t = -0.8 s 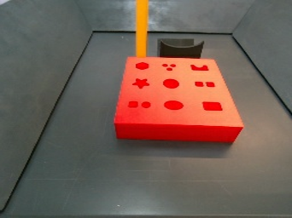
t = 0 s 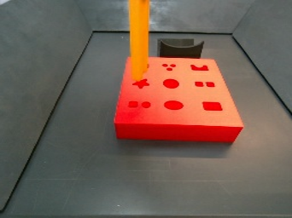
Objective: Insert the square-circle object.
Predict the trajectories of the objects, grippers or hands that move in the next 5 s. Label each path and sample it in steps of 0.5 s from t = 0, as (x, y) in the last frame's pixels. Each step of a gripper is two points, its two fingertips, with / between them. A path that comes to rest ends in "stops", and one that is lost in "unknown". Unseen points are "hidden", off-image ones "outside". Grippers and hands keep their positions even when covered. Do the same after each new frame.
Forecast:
orange two-pronged peg: (139, 27) (138, 36) (138, 39) (138, 43) (141, 49) (148, 55) (143, 60) (139, 65) (137, 67) (139, 69) (139, 74)
gripper: outside (147, 18)/(128, 12) (142, 19)/(132, 12) (137, 25)/(135, 16) (134, 32)/(139, 22) (145, 38)/(148, 28) (141, 45)/(144, 34) (136, 50)/(140, 39) (134, 53)/(138, 42) (138, 54)/(141, 44) (136, 59)/(139, 49)

